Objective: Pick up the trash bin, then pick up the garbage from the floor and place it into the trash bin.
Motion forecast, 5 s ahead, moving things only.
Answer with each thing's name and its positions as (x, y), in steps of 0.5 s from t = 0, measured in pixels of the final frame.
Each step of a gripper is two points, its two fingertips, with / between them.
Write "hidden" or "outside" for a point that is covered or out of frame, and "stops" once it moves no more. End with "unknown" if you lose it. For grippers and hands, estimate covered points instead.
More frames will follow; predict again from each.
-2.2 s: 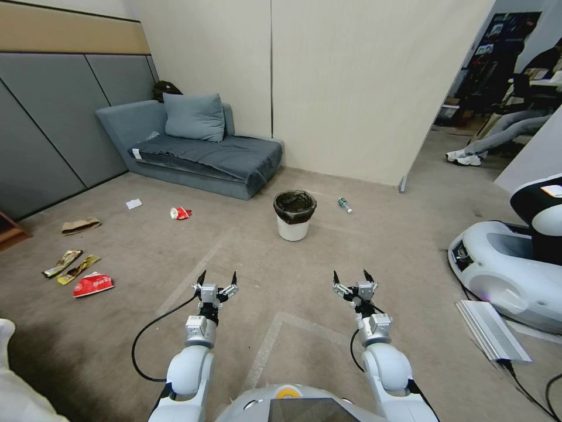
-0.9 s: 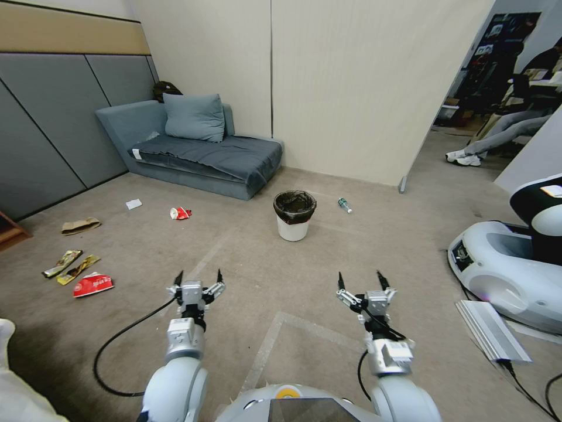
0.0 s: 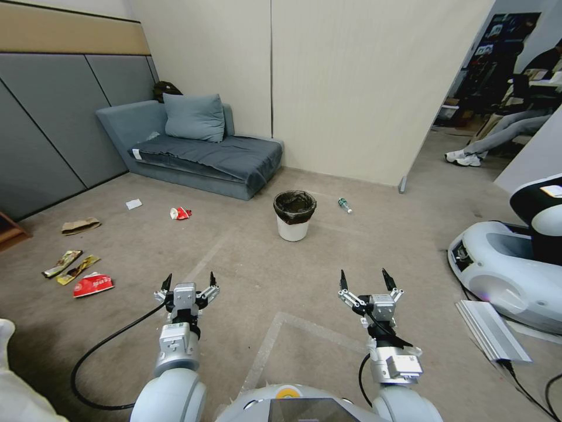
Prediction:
white trash bin with black liner: (294, 215) (294, 219) (297, 234) (300, 250) (302, 266) (305, 289) (307, 298) (308, 306) stops
clear plastic bottle with green label: (345, 205) (346, 208) (352, 219) (358, 231) (364, 243) (371, 258) (374, 263) (376, 268) stops
robot's left gripper: (172, 276)/(212, 274) (172, 276)/(211, 273) (172, 276)/(211, 274) (173, 277)/(212, 274) (173, 277)/(212, 274) (174, 277)/(213, 274) (174, 277)/(213, 275) (179, 277)/(218, 275) (210, 282)/(245, 283) (257, 298)/(287, 303) (263, 299)/(290, 304)

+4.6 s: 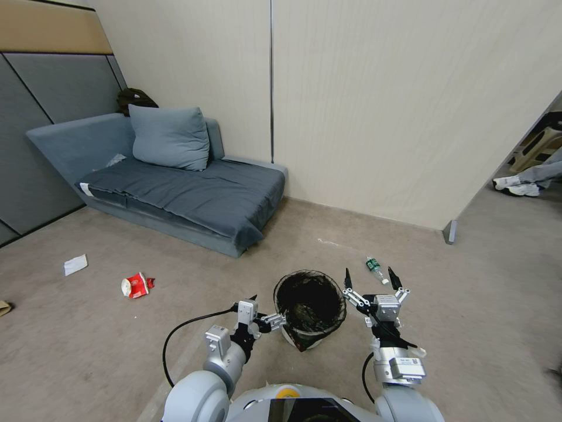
white trash bin with black liner: (309, 309) (309, 309) (309, 309) (309, 309) (309, 309) (309, 309) (308, 309) (308, 311) (309, 314) (303, 312) (291, 306)
robot's left gripper: (258, 299)/(288, 304) (264, 300)/(291, 303) (268, 302)/(292, 303) (264, 301)/(289, 300) (262, 303)/(286, 301) (264, 305)/(287, 302) (266, 306)/(287, 304) (279, 308)/(288, 307) (283, 312)/(284, 312) (276, 308)/(277, 308) (258, 297)/(259, 297)

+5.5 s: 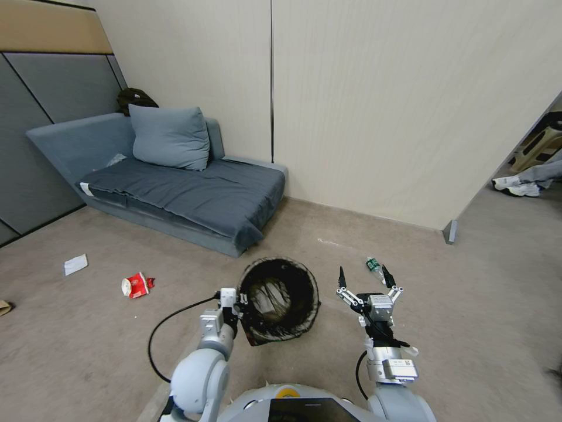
white trash bin with black liner: (278, 300) (266, 291) (265, 289) (267, 289) (267, 290) (267, 290) (267, 290) (268, 291) (268, 292) stops
clear plastic bottle with green label: (377, 270) (377, 270) (377, 270) (378, 272) (381, 278) (387, 289) stops
robot's left gripper: (242, 284)/(243, 284) (229, 274)/(230, 274) (229, 274)/(230, 274) (230, 275)/(231, 275) (230, 275)/(231, 275) (230, 275)/(231, 275) (230, 275)/(231, 275) (231, 275)/(232, 275) (231, 276)/(232, 276) (231, 279)/(232, 279) (231, 280)/(232, 280)
robot's right gripper: (381, 266)/(341, 268) (386, 266)/(345, 267) (392, 268)/(351, 267) (393, 268)/(352, 267) (393, 268)/(352, 267) (392, 269)/(352, 267) (391, 268)/(350, 267) (393, 266)/(352, 266) (415, 257)/(375, 253) (432, 252)/(394, 249) (430, 264)/(397, 261)

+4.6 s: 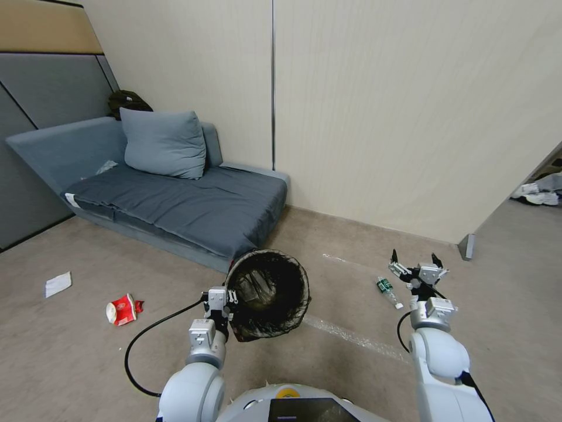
white trash bin with black liner: (267, 295) (266, 296) (266, 296) (265, 299) (263, 301) stops
clear plastic bottle with green label: (388, 291) (388, 291) (388, 291) (388, 291) (388, 291) (388, 291) (388, 291) (386, 292) (384, 294) (377, 293) (378, 292)
robot's left gripper: (231, 279)/(232, 279) (231, 280)/(232, 280) (230, 281)/(231, 281) (228, 283)/(229, 283) (227, 285)/(228, 285) stops
robot's right gripper: (431, 254)/(394, 250) (428, 266)/(396, 263) (409, 278)/(382, 277) (396, 278)/(373, 281) (397, 279)/(375, 282) (412, 281)/(389, 283) (404, 284)/(383, 284) (390, 289)/(370, 289) (396, 294)/(376, 293) (383, 293)/(370, 293) (380, 292)/(375, 292)

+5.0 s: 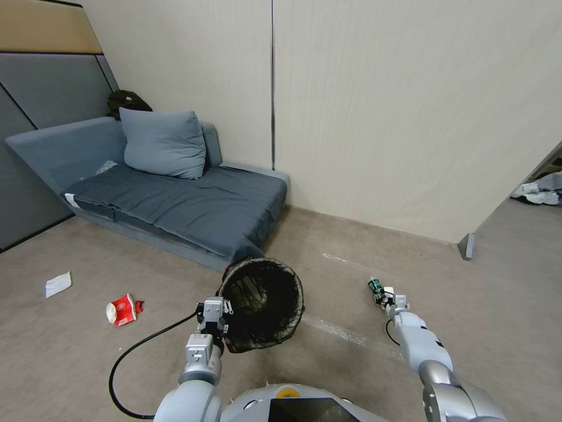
white trash bin with black liner: (261, 304) (262, 305) (266, 306) (272, 307) (273, 306) (274, 304) (275, 304) (273, 304) (272, 304) (266, 302) (262, 299)
clear plastic bottle with green label: (378, 292) (371, 268) (346, 245) (300, 255) (277, 283) (277, 286) (276, 293) (268, 297) (260, 298) (255, 295) (252, 291)
robot's left gripper: (224, 287)/(225, 287) (226, 287)/(227, 287) (229, 289)/(230, 289) (236, 289)/(236, 289) (237, 288)/(238, 288) (237, 286)/(238, 286) (238, 287)/(239, 287) (237, 287)/(238, 287) (237, 287)/(238, 287) (230, 285)/(231, 285) (225, 284)/(226, 284)
robot's right gripper: (380, 292)/(375, 292) (375, 276)/(369, 276) (350, 238)/(343, 241) (295, 256)/(288, 262) (277, 281)/(270, 287) (278, 284)/(271, 290) (284, 282)/(268, 295) (290, 279)/(265, 300) (307, 257)/(276, 276) (367, 257)/(329, 262) (374, 262)/(337, 264)

